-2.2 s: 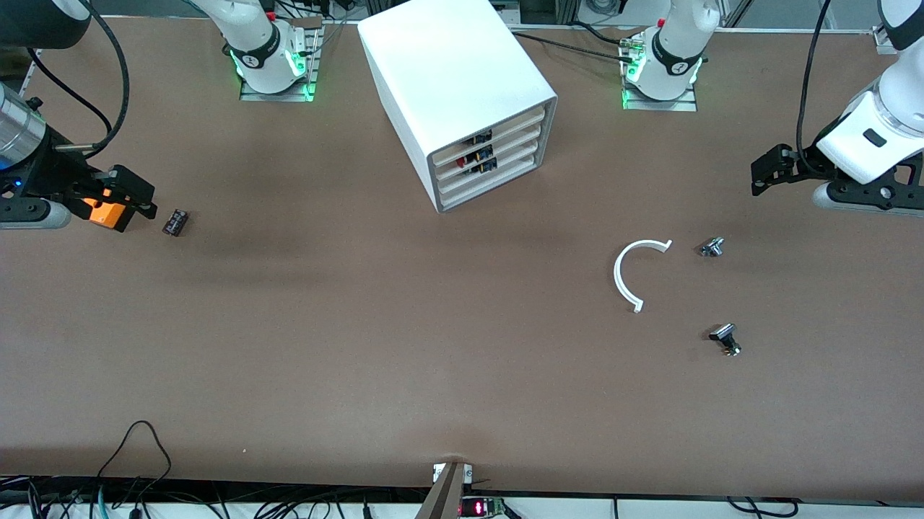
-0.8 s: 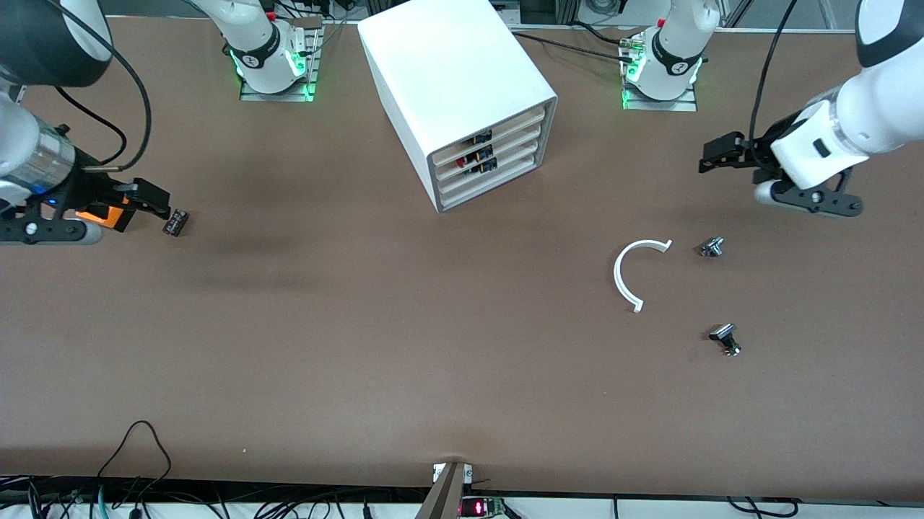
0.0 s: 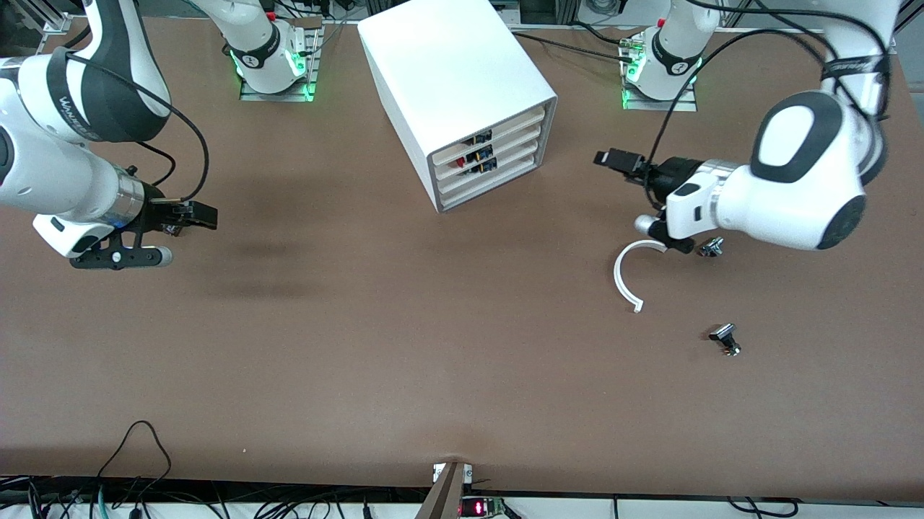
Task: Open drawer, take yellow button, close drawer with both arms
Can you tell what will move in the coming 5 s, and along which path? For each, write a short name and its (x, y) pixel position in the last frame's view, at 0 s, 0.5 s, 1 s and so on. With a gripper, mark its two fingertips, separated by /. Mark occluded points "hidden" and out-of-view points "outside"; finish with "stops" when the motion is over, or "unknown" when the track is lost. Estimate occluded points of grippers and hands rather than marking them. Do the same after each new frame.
white drawer: (465, 89) (465, 89) (465, 89) (465, 89) (465, 89) (474, 106) (491, 136) (511, 168) stops
yellow push button: hidden hidden hidden hidden hidden (485, 153) (499, 176) (519, 209) stops
robot's left gripper: (595, 158)/(624, 175) (551, 162)/(566, 187) (503, 141)/(514, 160) (499, 127)/(508, 147) (499, 127)/(503, 140) (503, 136)/(505, 140) (540, 195)/(542, 199) (551, 206)/(557, 225) (607, 206)/(629, 230) (645, 226)/(682, 244) (670, 247)/(711, 266)
robot's right gripper: (163, 227)/(212, 225) (191, 247)/(240, 243) (238, 249)/(285, 253) (263, 256)/(307, 268) (293, 255)/(333, 277) (347, 248)/(381, 279) (366, 234)/(396, 269) (426, 208)/(452, 245) (491, 190)/(511, 227) (515, 194)/(532, 230) (521, 193)/(537, 226)

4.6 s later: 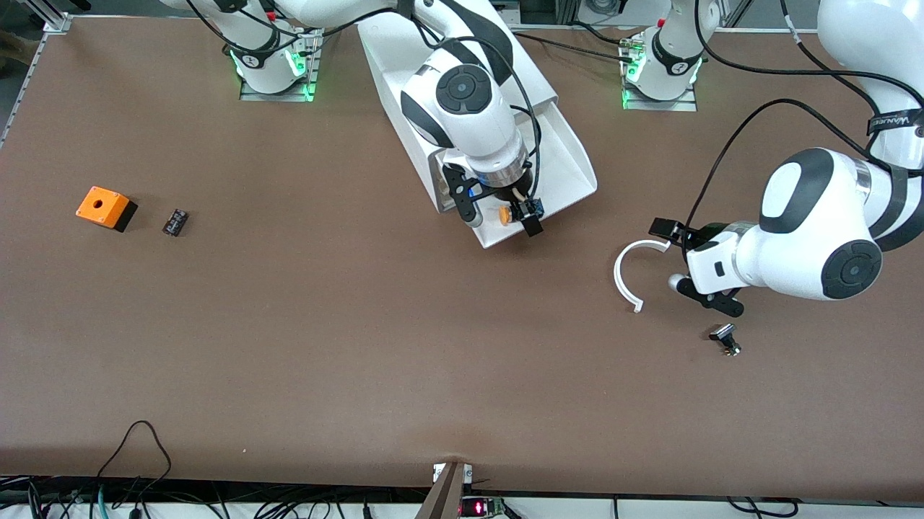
white drawer: (513, 172) (513, 172) (513, 172) (513, 172) (513, 172) (513, 172) (506, 163) (484, 126) (472, 103) (466, 91) (465, 89)
yellow push button: (521, 212) (520, 212) (455, 230) (391, 248) (330, 262) (279, 268) (240, 271) (229, 276) stops
robot's left gripper: (651, 229)/(688, 247) (668, 253)/(709, 271) (664, 259)/(705, 277) (641, 256)/(686, 260) (591, 255)/(634, 251) (546, 242)/(582, 230) (519, 226)/(554, 211) (496, 191)/(532, 178) (478, 169)/(514, 156) (472, 162)/(509, 149) (476, 158)/(513, 144)
robot's right gripper: (517, 194)/(534, 230) (523, 197)/(536, 224) (524, 200)/(532, 216) (463, 208)/(476, 222) (317, 253)/(337, 260) (231, 271)/(250, 273) (234, 260)/(252, 262) (227, 267)/(242, 268) (209, 280)/(244, 280) (199, 287)/(239, 282) (158, 262)/(206, 259)

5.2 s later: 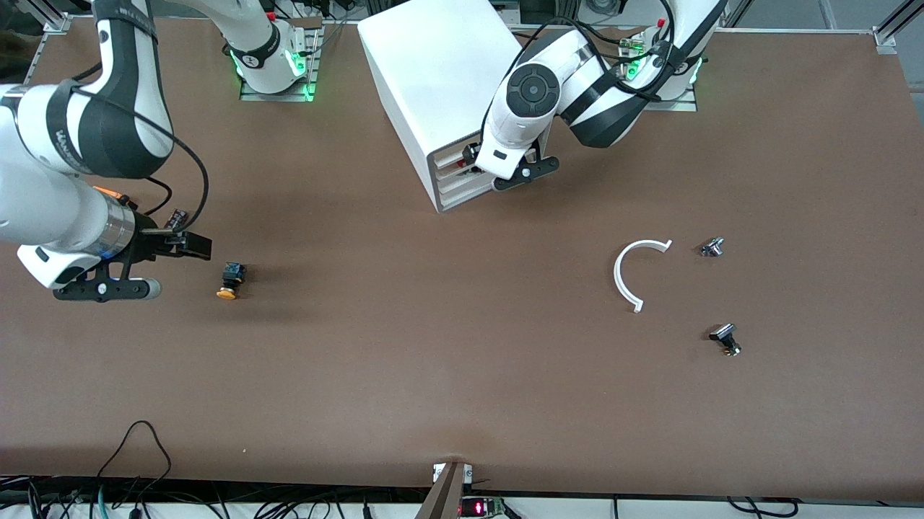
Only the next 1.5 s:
robot's left gripper: (476, 158)/(514, 144) (517, 194)/(557, 177) (608, 212)/(658, 207) (740, 214)/(798, 217)
robot's right gripper: (155, 255)/(205, 255) (130, 213)/(186, 215) (106, 174)/(166, 176) (75, 171)/(135, 173)

